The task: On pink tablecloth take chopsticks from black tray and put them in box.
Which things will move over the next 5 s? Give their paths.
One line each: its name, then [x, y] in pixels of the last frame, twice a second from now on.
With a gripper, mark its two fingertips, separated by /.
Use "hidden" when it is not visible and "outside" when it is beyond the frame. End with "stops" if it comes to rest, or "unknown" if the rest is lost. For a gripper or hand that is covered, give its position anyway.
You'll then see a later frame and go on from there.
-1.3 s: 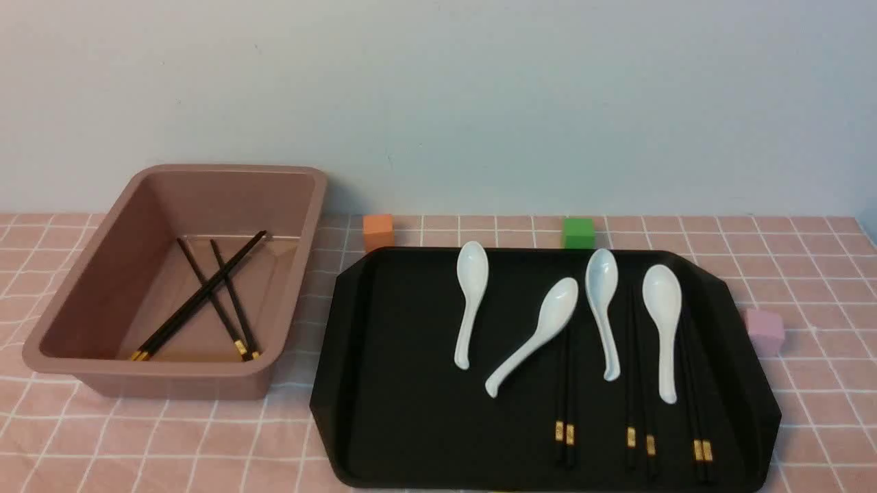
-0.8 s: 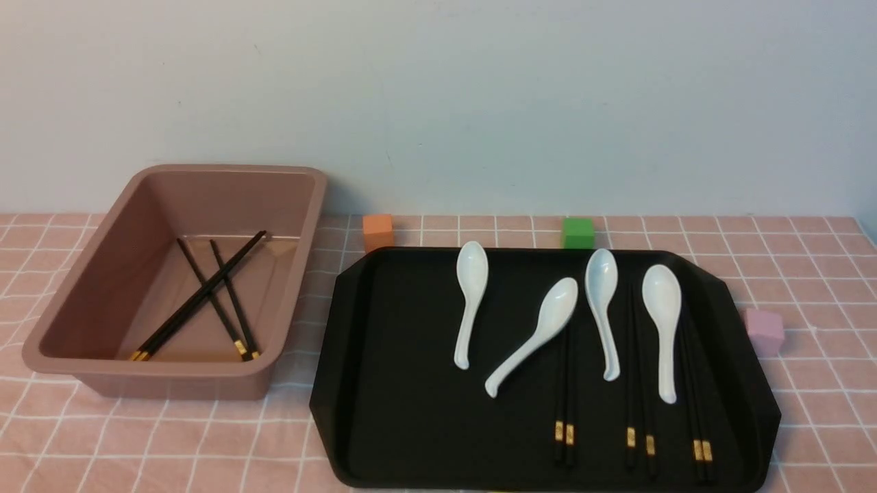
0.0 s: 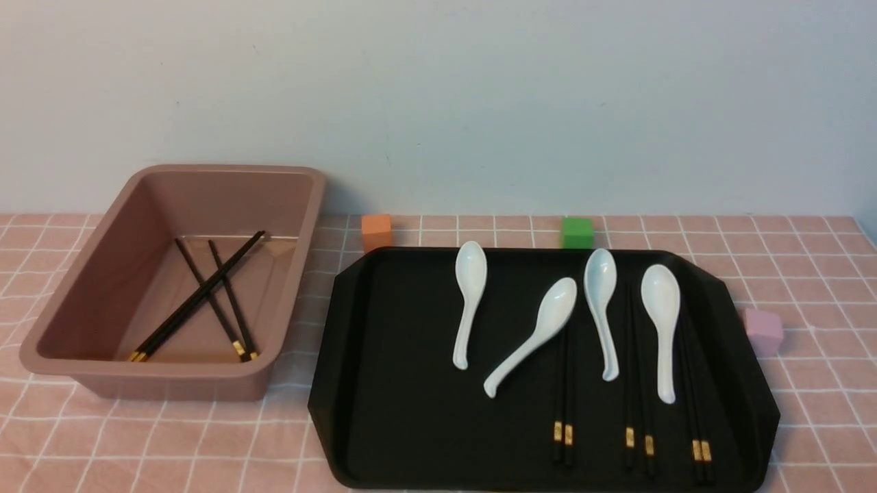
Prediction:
pair of black chopsticks with gold bands: [566, 377] [566, 377] [566, 377] [566, 377] [566, 377] [558, 350] [547, 317] [537, 283] [280, 255] [214, 265] [209, 292]
white ceramic spoon: [603, 307] [603, 307] [603, 307] hidden hidden hidden hidden [644, 326] stops
white ceramic spoon: [540, 333] [540, 333] [540, 333] [540, 333] [540, 333] [542, 334] [545, 335] [548, 337] [542, 333] [556, 342] [545, 335]
robot's left gripper: outside [45, 438]/[45, 438] [388, 406]/[388, 406] [593, 450]/[593, 450] [558, 423]/[596, 433] [542, 423]/[585, 437] [551, 426]/[566, 431] [527, 356]/[543, 361] [251, 316]/[269, 317] [181, 328]/[198, 326] [169, 325]/[209, 319]

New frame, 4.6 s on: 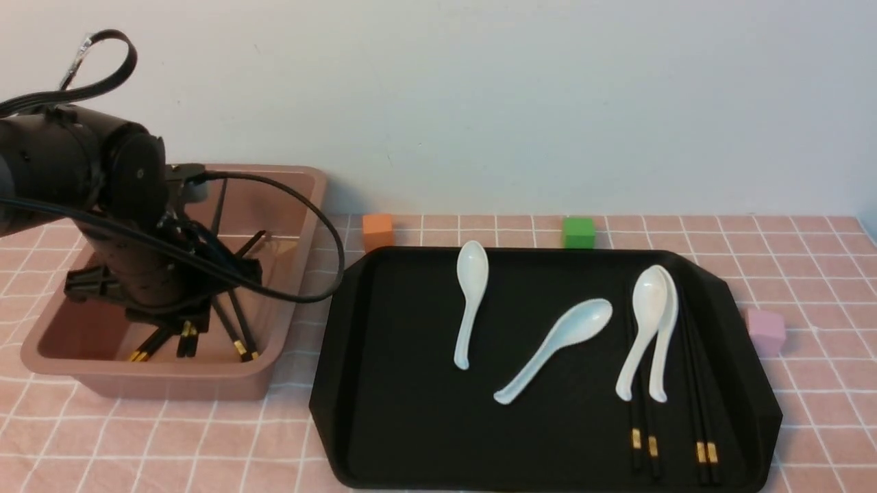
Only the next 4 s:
pair of black chopsticks with gold bands: [204, 267] [210, 299] stops
white ceramic spoon: [559, 344] [541, 333] [547, 336] stops
robot's left gripper: [188, 323]/[207, 321] [154, 305]/[193, 298] outside [2, 438]/[2, 438] outside outside stops

